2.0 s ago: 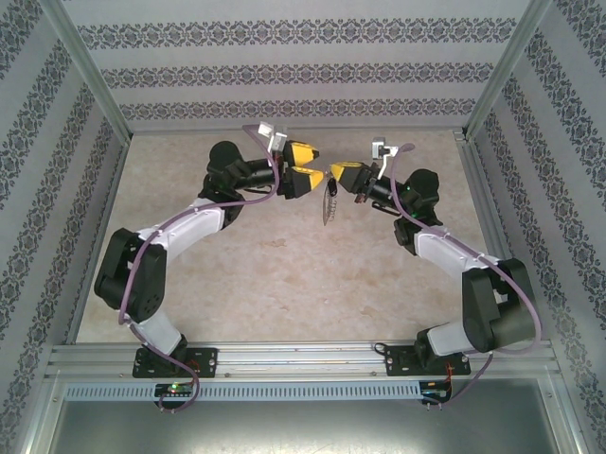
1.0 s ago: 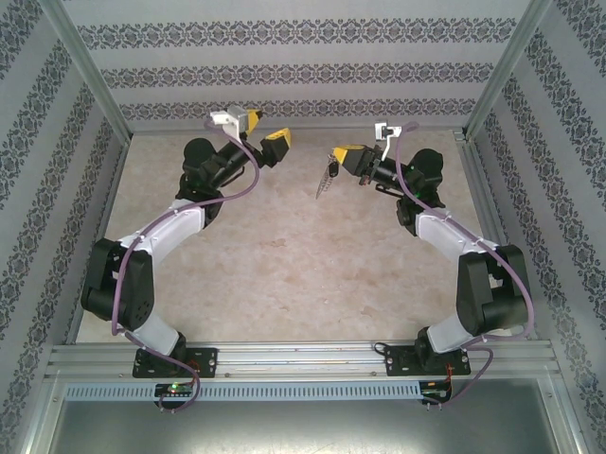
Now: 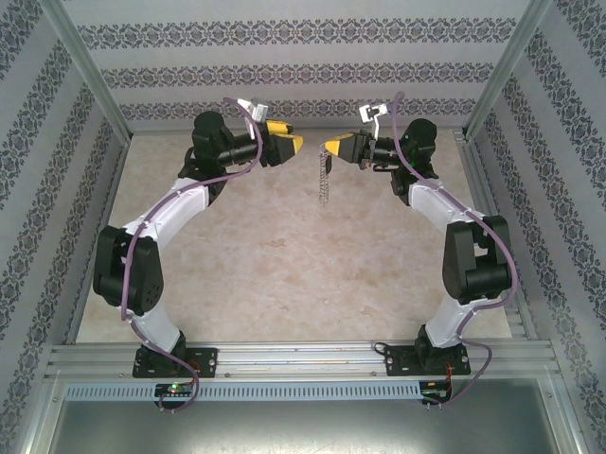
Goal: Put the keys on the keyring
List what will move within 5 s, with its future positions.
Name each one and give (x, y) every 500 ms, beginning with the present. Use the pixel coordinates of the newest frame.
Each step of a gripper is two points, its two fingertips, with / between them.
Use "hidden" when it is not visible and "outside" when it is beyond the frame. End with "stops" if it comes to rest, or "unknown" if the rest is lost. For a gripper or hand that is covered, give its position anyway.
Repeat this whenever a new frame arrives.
metal keyring plate with small rings: (324, 177) (326, 172) (326, 175) (325, 176) (324, 177) (323, 178) (322, 180) (321, 184) (325, 189) (325, 194) (323, 194)
key with black tag: (329, 161) (329, 159) (328, 161) (328, 161) (329, 161) (330, 160) (330, 165) (328, 171) (330, 175) (330, 179) (330, 180)
robot's left gripper: (292, 129)/(301, 140) (305, 143)/(311, 150) (316, 148)/(321, 154) (321, 147)/(324, 152) (325, 150)/(327, 153) (326, 149)/(326, 149) (326, 154)/(326, 154) (323, 155)/(323, 155) (326, 162)/(326, 162) stops
robot's right gripper: (327, 145)/(327, 145) (327, 143)/(327, 143) (327, 144)/(327, 144) (326, 147)/(326, 147) (326, 147)/(326, 147) (327, 146)/(327, 146) (345, 147)/(348, 144) (335, 182)/(340, 177) (329, 183)/(334, 175) (327, 183)/(329, 178) (328, 183)/(328, 183)

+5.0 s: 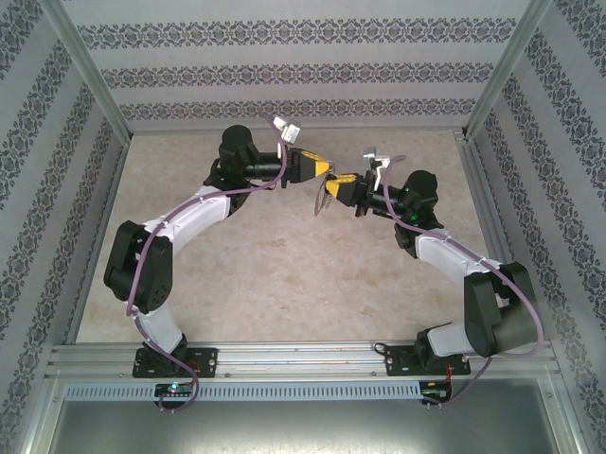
metal keyring plate with small rings: (323, 194) (323, 194) (313, 188) (317, 199) (305, 199) (297, 194) (299, 194) (320, 197) (325, 197) stops
robot's right gripper: (328, 183)/(328, 183) (327, 185)/(327, 184) (320, 186)/(320, 185) (324, 181)/(324, 181) (315, 179)/(315, 179) (310, 179)/(310, 179) (311, 185)/(312, 184) (330, 199)/(334, 194) (346, 183)/(351, 179) (333, 174)/(338, 171) (336, 178)/(341, 175)

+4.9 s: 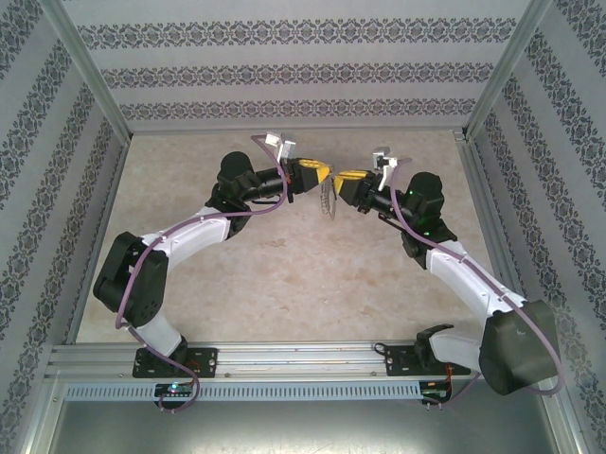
robot's right gripper: (335, 179)/(340, 176) (345, 175)/(350, 172) (335, 178)/(340, 174) (332, 178)/(332, 178) (326, 181)/(326, 181) (324, 180)/(324, 180) (326, 187)/(331, 180) (342, 172)/(348, 167) (336, 167)/(338, 164) (332, 168)/(333, 166) (333, 168)/(333, 167)

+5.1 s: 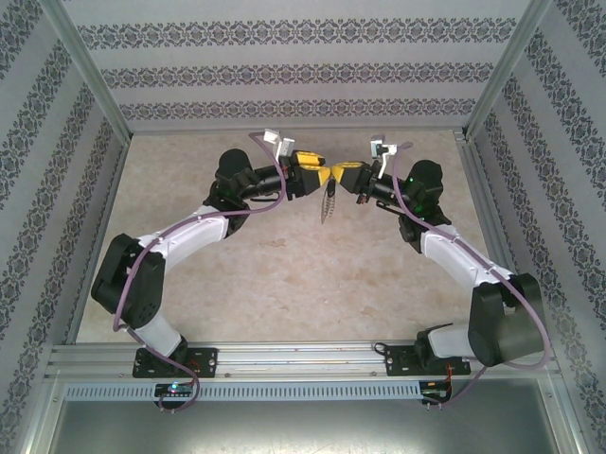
robot's left gripper: (324, 160)/(329, 170) (312, 147)/(317, 159) (317, 164)/(321, 172) (322, 168)/(324, 173) (325, 169)/(327, 173) (326, 170)/(326, 171) (325, 171)/(325, 171) (325, 175)/(325, 175) (325, 169)/(325, 169) stops
robot's right gripper: (334, 168)/(334, 168) (332, 169)/(332, 169) (330, 171)/(330, 171) (328, 172)/(328, 172) (328, 171)/(328, 171) (328, 170)/(328, 170) (328, 170)/(328, 170) (339, 165)/(343, 161) (338, 187)/(344, 181) (329, 187)/(334, 180) (328, 187)/(328, 187)

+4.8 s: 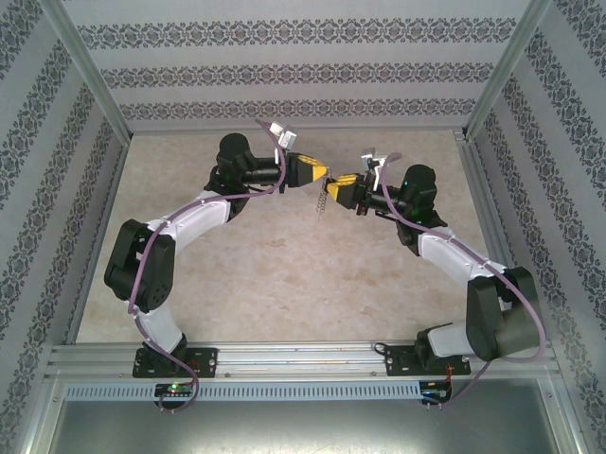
metal keyring plate with small rings: (323, 197) (319, 197) (316, 195) (315, 189) (313, 182) (317, 184) (323, 192) (321, 189) (319, 192) stops
robot's right gripper: (328, 187)/(330, 183) (328, 188)/(328, 187) (326, 191)/(326, 191) (319, 189)/(320, 189) (313, 184)/(313, 184) (317, 188)/(318, 185) (339, 196)/(344, 189) (346, 171)/(351, 167) (336, 160)/(338, 155) (327, 160)/(329, 157) (328, 163)/(328, 163)

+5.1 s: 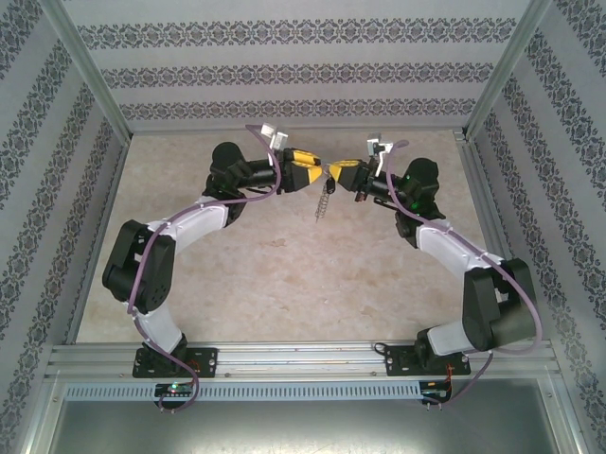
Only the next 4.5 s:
metal keyring plate with small rings: (323, 199) (325, 200) (319, 204) (315, 205) (321, 202) (322, 201) (318, 201) (306, 205) (317, 200) (309, 189)
key with black tag: (330, 183) (329, 186) (325, 190) (322, 191) (324, 190) (326, 189) (327, 188) (327, 190) (324, 190) (318, 188)
robot's left gripper: (319, 161)/(320, 170) (309, 158)/(313, 170) (317, 164)/(317, 175) (318, 175)/(318, 182) (319, 179)/(319, 181) (323, 179)/(323, 180) (325, 175)/(325, 175) (325, 174)/(325, 174) (320, 172)/(320, 172) (320, 170)/(320, 170)
robot's right gripper: (330, 167)/(330, 167) (327, 171)/(327, 171) (322, 177)/(322, 177) (321, 178)/(321, 178) (321, 178)/(321, 178) (332, 175)/(335, 168) (331, 189)/(335, 179) (326, 188)/(327, 187) (325, 190)/(325, 189) (318, 187)/(318, 187)

